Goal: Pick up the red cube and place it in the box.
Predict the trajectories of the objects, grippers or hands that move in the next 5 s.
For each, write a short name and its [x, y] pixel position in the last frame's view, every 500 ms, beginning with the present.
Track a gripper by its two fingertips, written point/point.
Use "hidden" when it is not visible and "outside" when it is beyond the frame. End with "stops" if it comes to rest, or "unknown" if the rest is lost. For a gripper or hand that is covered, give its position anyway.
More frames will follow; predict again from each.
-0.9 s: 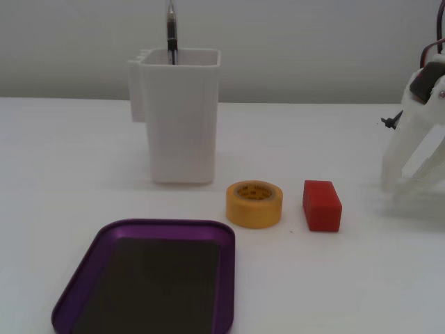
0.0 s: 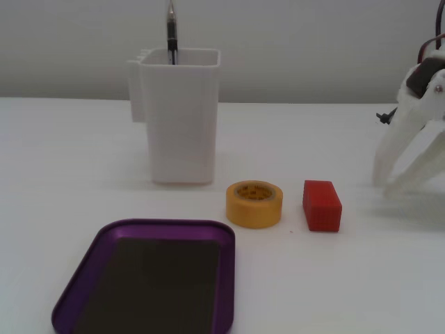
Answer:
red block: [322, 205] [322, 205] [322, 205] [322, 205] [322, 205] [322, 205] [342, 206] [352, 128] [282, 85] [189, 168] [179, 249]
gripper: [385, 189]/[385, 189] [364, 145]/[357, 137] [354, 155]/[317, 144] [337, 179]/[295, 174] [337, 201]/[297, 196] [339, 214]/[299, 208] [336, 216]/[327, 214] [331, 142]/[323, 139] [282, 69]/[276, 60] [145, 170]/[133, 163] [171, 251]/[160, 249]

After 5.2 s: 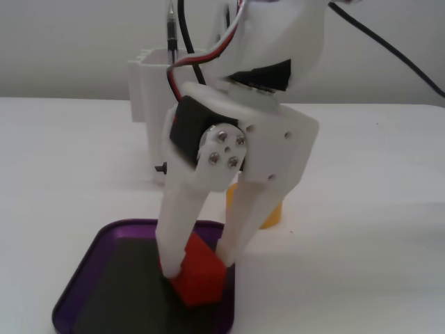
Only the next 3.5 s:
red block: [193, 269] [202, 264] stops
purple tray with black base: [150, 280] [162, 279] stops
gripper: [198, 266]/[180, 266] [197, 194]/[161, 189] [225, 27]/[191, 7] [375, 69]/[349, 55] [377, 149]/[357, 132] [382, 188]/[366, 177] [385, 188]/[385, 188] [385, 188]/[385, 188]

